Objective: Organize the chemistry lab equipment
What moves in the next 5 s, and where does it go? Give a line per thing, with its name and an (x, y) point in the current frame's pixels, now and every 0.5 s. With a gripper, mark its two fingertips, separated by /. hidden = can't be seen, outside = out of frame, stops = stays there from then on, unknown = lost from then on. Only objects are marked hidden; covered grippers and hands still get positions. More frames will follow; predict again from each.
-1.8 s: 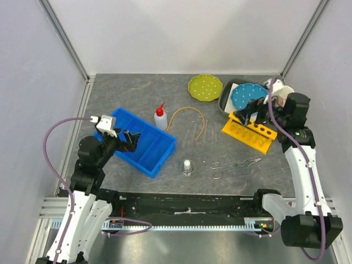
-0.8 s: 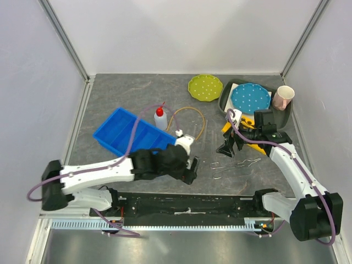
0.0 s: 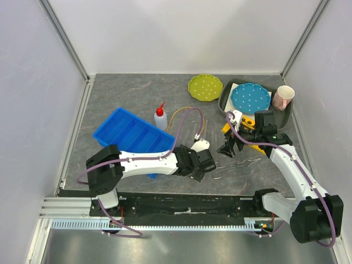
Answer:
small glass burner with white cap: hidden (187, 167) (188, 166) (176, 150) (141, 131) (118, 126) (116, 127) stops
robot's left gripper: (180, 165)/(196, 173) (181, 163)/(197, 170) (182, 163)/(197, 169) (180, 148)/(196, 154) (128, 128)/(145, 127) (108, 126)/(123, 120) (107, 131)/(121, 125) (107, 131)/(123, 124) (106, 124)/(123, 117) (118, 126)/(135, 125) (144, 132)/(155, 135)

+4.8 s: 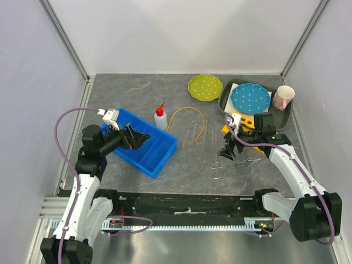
wash bottle with red nozzle: (161, 118) (161, 118) (161, 118) (161, 118) (160, 114) (150, 102) (131, 127) (129, 133) stops
robot's left gripper: (137, 133)/(149, 135) (153, 119)/(168, 121) (154, 112)/(169, 116) (155, 117)/(168, 120) (155, 112)/(166, 115) (139, 100)/(152, 102) (123, 128)/(135, 128) (122, 132)/(134, 132) (119, 132)/(135, 133) (115, 128)/(131, 129) (115, 127)/(132, 127)
robot's right gripper: (218, 153)/(223, 138) (218, 152)/(224, 137) (219, 152)/(225, 137) (219, 152)/(225, 137) (219, 152)/(225, 137) (219, 152)/(225, 137) (219, 152)/(225, 137) (219, 152)/(225, 137) (219, 152)/(225, 137) (223, 160)/(227, 144) (241, 170)/(238, 152)

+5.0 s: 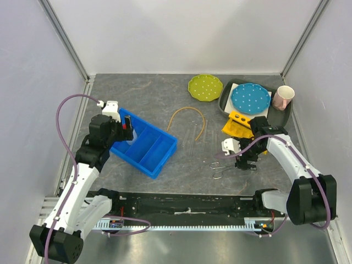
metal crucible tongs: (232, 167) (232, 167) (232, 167) (232, 167) (233, 167) (233, 168) (233, 168) (233, 168) (233, 168) (231, 172) (228, 176)
robot's left gripper: (115, 127)/(132, 127) (115, 126)/(132, 127) (115, 126)/(132, 126) (115, 125)/(132, 126) (115, 125)/(132, 126) (121, 124)/(139, 127) (142, 133)/(155, 138) (144, 145)/(156, 150) (144, 145)/(156, 151) (148, 148)/(158, 154) (160, 158)/(169, 162)
robot's right gripper: (242, 169)/(239, 152) (245, 170)/(241, 156) (245, 171)/(241, 158) (245, 169)/(242, 159) (245, 168)/(244, 164) (244, 167)/(244, 167) (243, 164)/(243, 162) (250, 165)/(250, 162) (249, 164)/(249, 162) (248, 163)/(248, 163) (244, 165)/(244, 165)

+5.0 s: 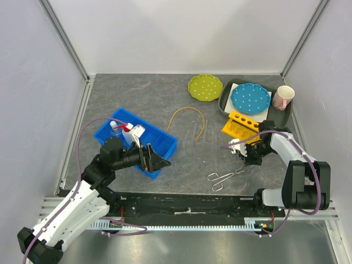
robot's left gripper: (161, 158)/(170, 162) (187, 174)/(197, 183) (207, 172)/(216, 184) (200, 170)/(210, 180) (182, 157)/(195, 169) (155, 162)/(169, 169) (150, 165)/(163, 170) (153, 166)/(166, 172) (171, 175)/(183, 178) (186, 177)/(196, 177) (199, 178)/(207, 178)
robot's right gripper: (244, 164)/(244, 164) (242, 164)/(242, 164) (241, 164)/(241, 164) (241, 167)/(241, 166) (233, 174)/(231, 166) (208, 180)/(205, 172) (207, 177)/(205, 169) (207, 175)/(207, 174) (208, 173)/(208, 173) (207, 166)/(207, 166) (206, 166)/(206, 166)

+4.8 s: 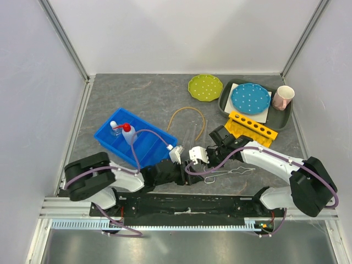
metal crucible tongs: (226, 173) (226, 172) (225, 172) (222, 173) (216, 177) (210, 178) (209, 180) (209, 182) (209, 186) (187, 173) (156, 150)
robot's left gripper: (195, 178)/(203, 178) (206, 175)/(212, 175) (210, 174)/(211, 174) (208, 177)/(209, 177) (201, 182)/(201, 182) (197, 182)/(197, 182) (194, 182)/(194, 182) (193, 180)/(197, 184) (199, 182)/(199, 182) (183, 177)/(183, 177) (147, 142)/(147, 142)
robot's right gripper: (207, 166)/(207, 166) (206, 165)/(206, 165) (205, 166)/(205, 166) (206, 166)/(206, 164) (210, 156)/(209, 149) (212, 183)/(208, 174) (207, 184)/(206, 181) (207, 186)/(207, 186) (208, 188)/(208, 188) (219, 166)/(217, 152) (224, 160)/(224, 146)

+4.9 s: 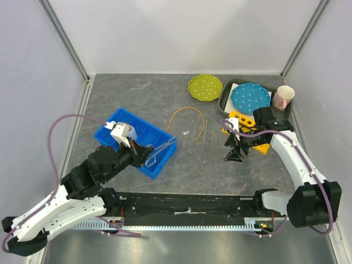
metal crucible tongs: (158, 150) (147, 148) (142, 150) (143, 152) stops
tan rubber tube: (189, 118) (189, 118) (189, 118) (189, 118) (189, 118) (189, 118) (189, 118) (189, 118) (189, 118) (191, 108) (202, 102)
robot's left gripper: (153, 148)/(153, 148) (137, 147)/(137, 147) (136, 146)/(136, 146) (127, 146)/(141, 146) (122, 142)/(139, 143) (119, 141)/(136, 142) (118, 141)/(135, 142) (118, 141)/(134, 142) (117, 141)/(133, 142) (116, 142)/(132, 142) (124, 140)/(140, 145)
robot's right gripper: (224, 159)/(224, 145) (224, 162)/(224, 148) (224, 162)/(224, 148) (224, 163)/(224, 149) (223, 157)/(226, 144) (204, 125)/(210, 118) (199, 115)/(205, 110) (199, 114)/(203, 111) (201, 113)/(201, 113) (202, 102)/(202, 102) (209, 87)/(209, 87)

